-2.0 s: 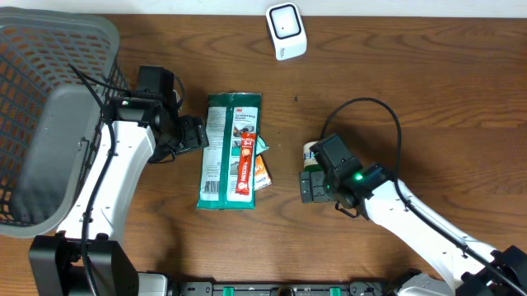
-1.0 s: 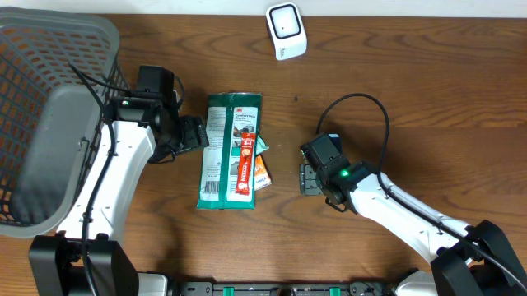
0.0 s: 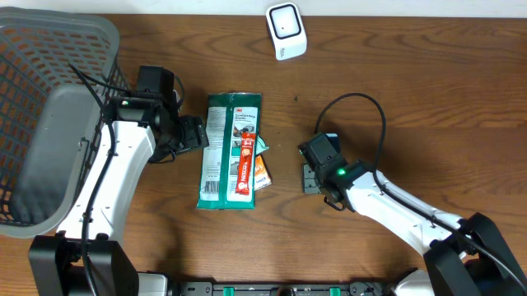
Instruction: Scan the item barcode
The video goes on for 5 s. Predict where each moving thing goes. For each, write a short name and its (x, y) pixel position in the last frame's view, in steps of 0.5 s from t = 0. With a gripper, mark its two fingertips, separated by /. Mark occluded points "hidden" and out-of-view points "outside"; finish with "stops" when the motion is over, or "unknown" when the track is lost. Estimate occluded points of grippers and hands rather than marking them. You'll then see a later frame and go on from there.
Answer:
white jar with green lid: hidden (339, 145) (345, 161) (345, 172) (340, 172) (338, 172) (336, 153) (337, 146) stops
robot's right gripper: (307, 176)/(329, 175) (319, 166)/(344, 165) (346, 164)/(371, 167) (329, 169)/(361, 172) (325, 167)/(363, 171) (322, 177)/(350, 180) (328, 152)/(352, 146) (323, 112)/(364, 110) (329, 109)/(356, 140) (333, 119)/(347, 156) (333, 129)/(346, 160)

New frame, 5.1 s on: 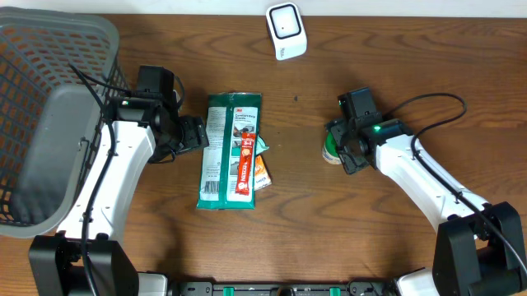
robot's right gripper: (333, 131)/(346, 158) (331, 134)/(349, 154) (331, 134)/(351, 145) (318, 133)/(352, 148) (326, 129)/(347, 163) (329, 141)/(340, 169) (331, 142)/(346, 164) (325, 135)/(346, 144) (331, 158)/(354, 140) (315, 123)/(355, 109) (330, 138)/(362, 162)

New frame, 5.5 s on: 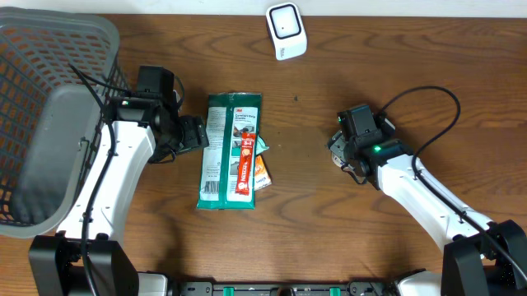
white jar with green lid: (344, 150) hidden (347, 146) (346, 146) (346, 146) (346, 146) (346, 146) (348, 143) (348, 104) hidden hidden
robot's right gripper: (337, 140)/(358, 158) (332, 145)/(363, 141) (336, 106)/(380, 112) (336, 126)/(368, 137) (331, 141)/(360, 151) (332, 140)/(359, 152) (331, 142)/(359, 154) (338, 154)/(360, 160) (330, 63)/(356, 63) outside (280, 1)/outside

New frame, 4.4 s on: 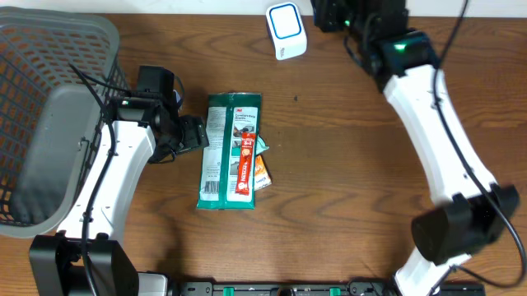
white jar with green lid: hidden hidden (290, 12) hidden (411, 118) (420, 128) (426, 132) stops
robot's right gripper: outside outside (279, 10)/(299, 7) outside (392, 111)/(416, 111) (408, 129)/(446, 137) (376, 83)/(409, 94) (253, 138)/(275, 135) (233, 171)/(247, 170) (234, 173)/(244, 172) (266, 157)/(266, 157)

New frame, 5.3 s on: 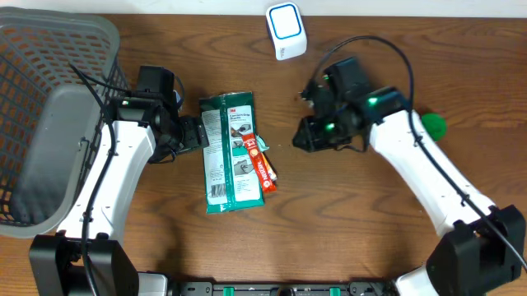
red Nescafe stick sachet: (259, 163) (259, 164) (261, 147) (262, 134) (262, 138) (257, 124) (254, 106) (259, 126) (261, 138) (261, 140) (265, 128)
robot's left gripper: (171, 147)/(205, 139) (171, 147)/(205, 139) (171, 147)/(205, 139) (171, 147)/(205, 139) (171, 147)/(205, 139) (171, 147)/(205, 139) (171, 147)/(205, 139) (171, 147)/(205, 139) (171, 147)/(205, 139) (172, 144)/(206, 134) (253, 116)/(259, 120)
robot's right gripper: (294, 143)/(302, 142) (252, 173)/(266, 163) (257, 181)/(263, 176) (270, 147)/(270, 147) (263, 156)/(263, 156) (259, 142)/(259, 142) (256, 124)/(256, 124) (257, 142)/(257, 142) (258, 152)/(258, 152) (259, 156)/(259, 156) (268, 145)/(268, 145)

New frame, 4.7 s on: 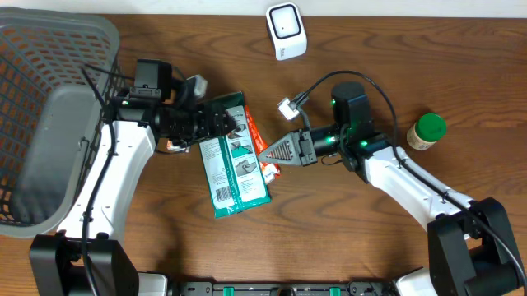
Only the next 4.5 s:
red Nescafe stick sachet: (260, 141) (268, 119) (261, 122) (252, 124) (253, 134) (254, 138) (254, 138) (253, 140) (259, 142) (267, 142)
robot's left gripper: (211, 130)/(238, 125) (256, 116)/(258, 121) (265, 120)/(266, 122) (260, 118)/(261, 118) (251, 128)/(252, 127) (257, 132)/(258, 131) (257, 132)/(258, 131) (256, 136)/(258, 135) (242, 133)/(264, 122) (230, 100)/(244, 88)
robot's right gripper: (261, 157)/(261, 157) (267, 138)/(267, 138) (258, 140)/(258, 140) (269, 142)/(265, 133) (260, 150)/(265, 144) (258, 167)/(261, 161) (257, 167)/(259, 164) (256, 162)/(259, 157) (260, 159)/(260, 159) (277, 161)/(277, 161)

